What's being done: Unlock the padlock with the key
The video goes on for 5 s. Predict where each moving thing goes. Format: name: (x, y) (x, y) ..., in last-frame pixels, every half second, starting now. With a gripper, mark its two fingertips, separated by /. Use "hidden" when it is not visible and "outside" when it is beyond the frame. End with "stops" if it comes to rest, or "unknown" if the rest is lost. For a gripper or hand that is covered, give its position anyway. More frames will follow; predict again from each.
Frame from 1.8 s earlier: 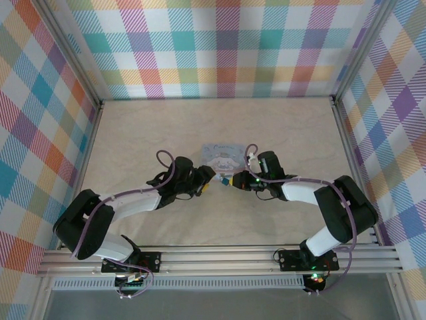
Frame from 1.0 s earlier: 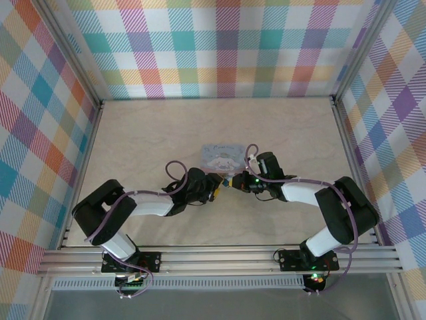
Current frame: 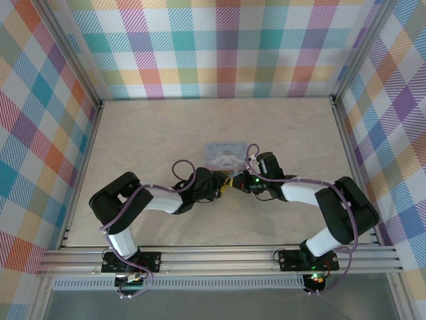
robot's right gripper: (230, 184)/(231, 184) (230, 184)/(230, 184) (231, 182)/(233, 183) (235, 174)/(244, 173) (239, 178)/(248, 166) (236, 189)/(242, 174) (232, 194)/(235, 183) (231, 189)/(234, 182) (231, 185)/(232, 183) stops

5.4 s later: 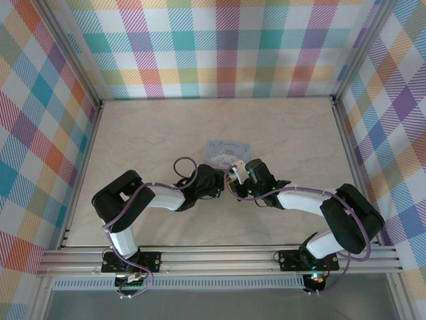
robot's left gripper: (228, 178)/(228, 177) (227, 180)/(228, 176) (217, 184)/(223, 171) (194, 173)/(203, 159) (198, 167)/(208, 155) (203, 170)/(212, 161) (210, 173)/(218, 165) (210, 173)/(219, 166) (211, 173)/(219, 166) (212, 174)/(220, 166) (204, 168)/(214, 161)
robot's right gripper: (230, 184)/(230, 184) (230, 186)/(230, 186) (230, 187)/(230, 187) (232, 185)/(232, 185) (232, 185)/(232, 185) (234, 187)/(234, 187) (239, 188)/(239, 188) (243, 182)/(248, 182) (240, 172)/(248, 172) (238, 164)/(245, 163) (240, 162)/(248, 160)

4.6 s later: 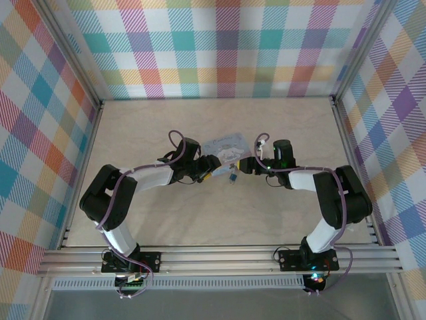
robot's left gripper: (211, 174)/(220, 166) (204, 166)/(214, 159) (219, 153)/(228, 146) (220, 156)/(229, 149) stops
robot's right gripper: (238, 163)/(245, 162) (240, 164)/(248, 163) (237, 171)/(243, 172) (234, 172)/(239, 173) (232, 168)/(237, 169) (233, 170)/(237, 170) (233, 170)/(236, 170) (232, 170)/(235, 170) (233, 169)/(233, 170) (234, 168)/(234, 168) (236, 167)/(236, 167)

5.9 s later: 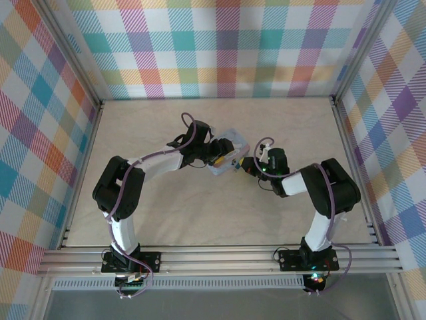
small teal padlock: (238, 165) (244, 169) (249, 174) (254, 179) (258, 183) stops
small silver key: (236, 170) (241, 174) (244, 177) hidden hidden hidden (266, 185) stops
robot's left gripper: (224, 157)/(233, 150) (218, 154)/(230, 146) (193, 149)/(210, 142) (176, 157)/(194, 149) (166, 155)/(186, 147) (132, 155)/(156, 144) (113, 164)/(138, 153) (112, 166)/(136, 154) (113, 166)/(138, 155) (115, 166)/(140, 156) (120, 169)/(145, 162)
robot's right gripper: (241, 161)/(241, 161) (245, 161)/(245, 161) (253, 177)/(253, 177) (256, 198)/(256, 198) (259, 188)/(260, 188) (265, 171)/(276, 170) (273, 162)/(296, 163) (283, 161)/(307, 163) (282, 155)/(305, 156) stops

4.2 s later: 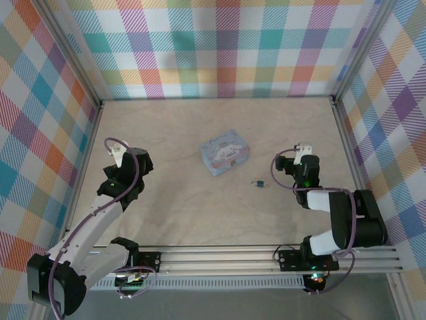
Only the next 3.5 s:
robot's left gripper: (114, 166)/(139, 156) (118, 165)/(143, 157) (121, 169)/(146, 163) (125, 163)/(150, 159) (134, 158)/(158, 156) stops

